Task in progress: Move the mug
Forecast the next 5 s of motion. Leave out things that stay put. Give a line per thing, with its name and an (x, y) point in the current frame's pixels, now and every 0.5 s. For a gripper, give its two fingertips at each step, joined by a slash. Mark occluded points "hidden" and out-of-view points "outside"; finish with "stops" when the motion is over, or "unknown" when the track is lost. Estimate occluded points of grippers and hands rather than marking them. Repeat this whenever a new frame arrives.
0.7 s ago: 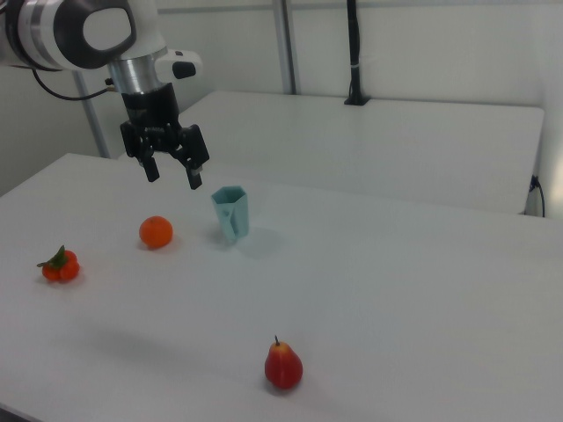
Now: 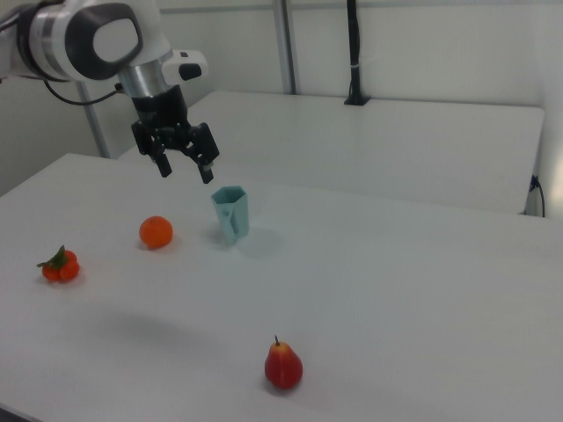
light teal hexagonal mug: (230, 214) (230, 214) (230, 214) (231, 213) (234, 209) (242, 200) (226, 201) (213, 232) (202, 270) (200, 273) (198, 274)
gripper: (208, 180)/(170, 175) (226, 186)/(188, 184) (237, 208)/(202, 209) (241, 223)/(209, 224) (237, 226)/(228, 226) (240, 216)/(232, 215) (222, 208)/(214, 206) (192, 271)/(184, 268) (191, 284)/(183, 281) (194, 289)/(167, 277) (188, 229)/(158, 220)

